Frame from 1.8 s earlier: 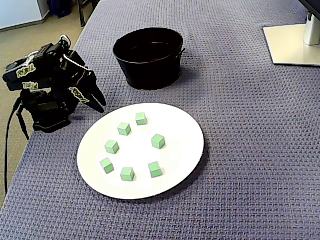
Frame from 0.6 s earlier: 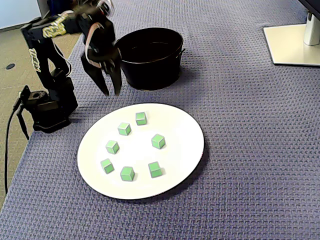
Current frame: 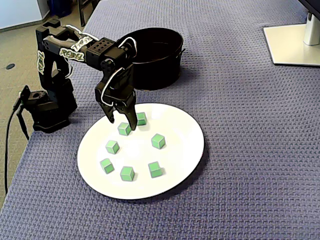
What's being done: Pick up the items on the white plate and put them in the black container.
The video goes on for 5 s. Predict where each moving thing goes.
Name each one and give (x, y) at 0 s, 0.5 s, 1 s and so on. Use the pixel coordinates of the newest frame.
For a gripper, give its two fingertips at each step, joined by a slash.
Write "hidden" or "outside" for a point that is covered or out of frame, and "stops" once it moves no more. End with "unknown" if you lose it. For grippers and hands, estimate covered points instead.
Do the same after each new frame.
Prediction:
small green cube: (125, 129) (124, 129) (122, 127) (124, 82) (129, 17) hidden hidden hidden hidden hidden hidden
gripper: (111, 123)/(122, 129) (111, 129)/(122, 136) (112, 129)/(113, 130) (111, 91)/(113, 91) (135, 23)/(136, 22) (145, 56)/(148, 53) (133, 49)/(152, 39) (118, 106)/(139, 108) (122, 125)/(141, 128) (123, 121)/(137, 123) (124, 121)/(130, 122)

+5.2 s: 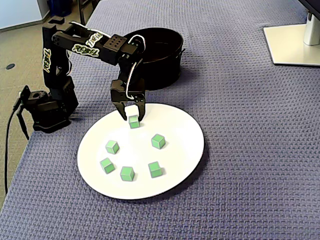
small green cube: (134, 121) (133, 124) (138, 85) (144, 46) (147, 23) hidden hidden hidden hidden hidden hidden
small green cube: (112, 147) (112, 147) (112, 147) (112, 147) (112, 147) (112, 147) (112, 147) (112, 147) (112, 147) (112, 147) (116, 130)
gripper: (124, 121)/(128, 121) (125, 121)/(127, 122) (126, 87)/(128, 86) outside (143, 49)/(144, 47) (123, 38)/(140, 20) (98, 93)/(115, 94) (96, 132)/(114, 143) (97, 139)/(118, 152) (100, 144)/(117, 153) (100, 144)/(106, 147)

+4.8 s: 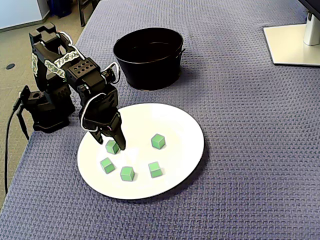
small green cube: (112, 147) (122, 105) (132, 63) (142, 21) (145, 22) (150, 40) hidden hidden hidden hidden hidden
gripper: (100, 144)/(110, 149) (100, 144)/(102, 145) (111, 141)/(113, 142) (140, 26)/(141, 24) (147, 37)/(148, 36) (149, 56)/(151, 51) (139, 53)/(156, 32) (88, 154)/(116, 140) (82, 176)/(106, 166) (94, 180)/(115, 170) (98, 177)/(110, 172)

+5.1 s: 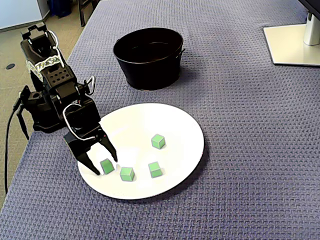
small green cube: (107, 166) (106, 169) (131, 78) (138, 51) hidden hidden hidden hidden hidden hidden hidden
small green cube: (158, 142) (158, 142) (158, 142) (158, 142) (158, 142) (158, 142) (158, 142) (158, 142) (158, 142) (153, 147) (152, 140)
gripper: (99, 177)/(108, 172) (102, 175)/(104, 175) (138, 69)/(139, 66) (143, 37)/(144, 36) (141, 61)/(146, 57) (131, 44)/(149, 25) (136, 118)/(162, 103) (142, 145)/(163, 133) (147, 156)/(165, 144) (150, 159)/(155, 155) (150, 157)/(152, 156)

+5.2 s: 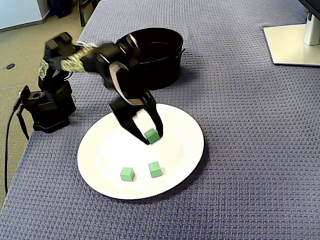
small green cube: (152, 136) (142, 59) hidden (148, 61) (146, 63) stops
gripper: (147, 142)/(149, 141) outside outside (152, 46)/(153, 39) (145, 42)/(156, 21) (103, 139)/(130, 123) (109, 180)/(131, 163) (115, 184)/(133, 166) (125, 192)/(141, 175) (128, 194)/(137, 184) (125, 195)/(136, 184)

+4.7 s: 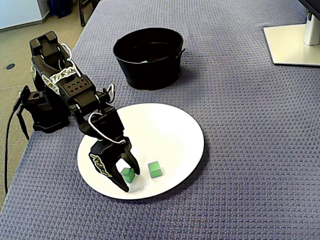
small green cube: (127, 175) (127, 175) (129, 175) (134, 120) (139, 65) (143, 47) (147, 54) (150, 61) stops
gripper: (129, 195)/(138, 186) (124, 193)/(135, 183) (127, 186)/(129, 185) (124, 180)/(126, 179) (130, 95)/(132, 94) outside (156, 30)/(156, 29) (160, 42)/(163, 28) (164, 88)/(169, 80) (141, 147)/(146, 138) (147, 173)/(151, 163)

